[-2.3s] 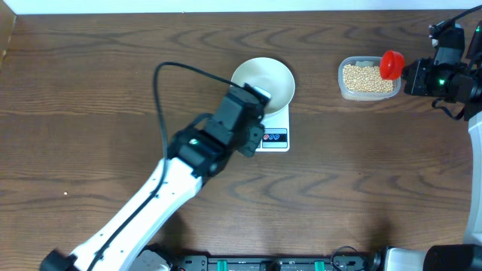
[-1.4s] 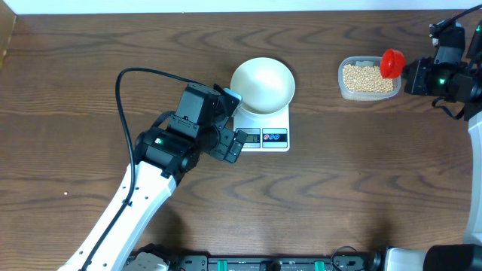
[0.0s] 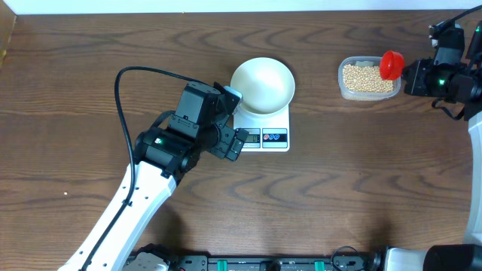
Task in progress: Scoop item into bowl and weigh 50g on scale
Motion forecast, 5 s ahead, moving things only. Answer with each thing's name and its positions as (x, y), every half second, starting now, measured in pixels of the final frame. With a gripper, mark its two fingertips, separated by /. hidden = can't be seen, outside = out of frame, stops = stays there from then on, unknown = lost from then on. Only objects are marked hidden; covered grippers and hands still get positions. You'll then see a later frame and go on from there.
red plastic scoop: (395, 66) (395, 68) (399, 71) (392, 73) (386, 78) (379, 79) (375, 78) (378, 77) (387, 78) (393, 70) (368, 64)
robot's right gripper: (404, 71)/(404, 71) (404, 72)/(404, 72) (408, 72)/(408, 72) (399, 71)/(399, 71) (389, 79)/(389, 79) (371, 82)/(371, 82) (382, 79)/(382, 79) (392, 78)/(392, 78) (411, 81)/(411, 81) (420, 77)/(420, 77) (395, 67)/(395, 67)

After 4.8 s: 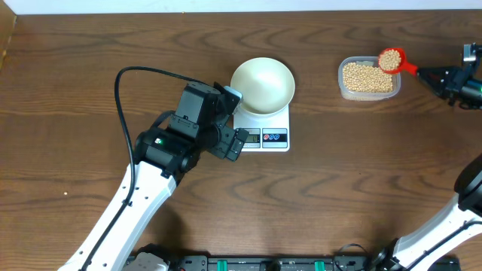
red plastic scoop: (395, 62) (326, 66) hidden hidden hidden (303, 55) (385, 57) (375, 78) (373, 81) (383, 78) (378, 72)
robot's right gripper: (418, 70)/(418, 70) (348, 69)/(348, 69) (290, 72)/(290, 72) (272, 76)/(272, 76) (266, 75)/(266, 75) (315, 57)/(315, 57) (392, 59)/(392, 59) (377, 84)/(377, 84) (375, 88)/(375, 88) (395, 86)/(395, 86) (399, 79)/(399, 79)

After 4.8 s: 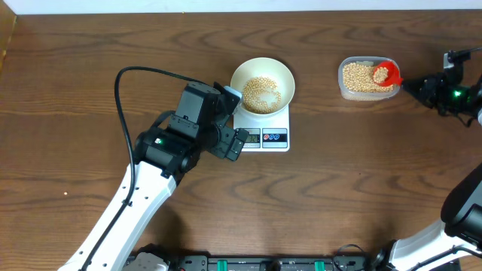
red plastic scoop: (389, 76) (353, 67) (291, 67) (271, 80) (272, 81) (272, 81) stops
robot's right gripper: (404, 83)/(404, 83) (368, 75)/(368, 75) (307, 72)/(307, 72) (285, 83)/(285, 83) (281, 85)/(281, 85) (280, 86)/(280, 86) (279, 87)/(279, 87) (279, 85)/(279, 85) (279, 84)/(279, 84) (275, 89)/(275, 89) (283, 83)/(283, 83)

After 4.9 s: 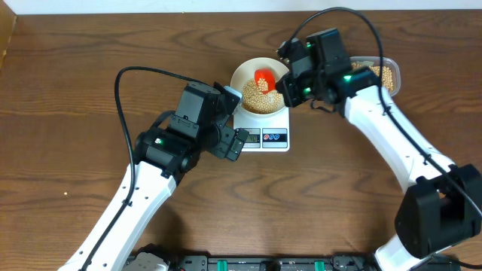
red plastic scoop: (268, 82) (270, 80) (271, 78) (273, 79) (273, 82) (272, 80) (274, 76) (276, 73) (274, 75) (272, 80) (270, 81)
robot's right gripper: (278, 86)/(278, 86) (287, 80)/(287, 80) (285, 81)/(285, 81) (294, 80)/(294, 80) (276, 91)/(276, 91) (278, 86)/(278, 86) (279, 83)/(279, 83) (290, 76)/(290, 76) (283, 83)/(283, 83) (277, 88)/(277, 88) (279, 87)/(279, 87)

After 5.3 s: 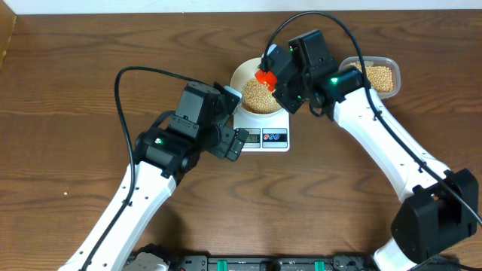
red plastic scoop: (268, 81) (267, 77) (304, 47) (368, 59) (372, 77) (363, 80) (364, 79) (338, 78) (311, 77) (284, 76) (283, 73)
robot's right gripper: (277, 87)/(277, 87) (276, 82)/(276, 82) (314, 57)/(314, 57) (383, 69)/(383, 69) (377, 80)/(377, 80) (365, 84)/(365, 84) (372, 82)/(372, 82) (371, 77)/(371, 77) (348, 67)/(348, 67) (299, 80)/(299, 80) (295, 76)/(295, 76)

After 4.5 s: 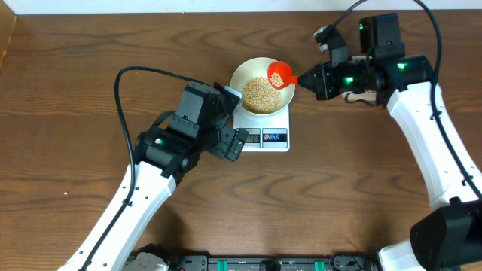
red plastic scoop: (284, 76) (283, 73) (282, 70) (281, 71) (279, 72) (274, 75) (274, 74) (273, 74) stops
robot's right gripper: (299, 80)/(299, 80) (295, 76)/(295, 76) (296, 75)/(296, 75) (295, 75)/(295, 75) (292, 78)/(292, 78) (288, 80)/(288, 80) stops

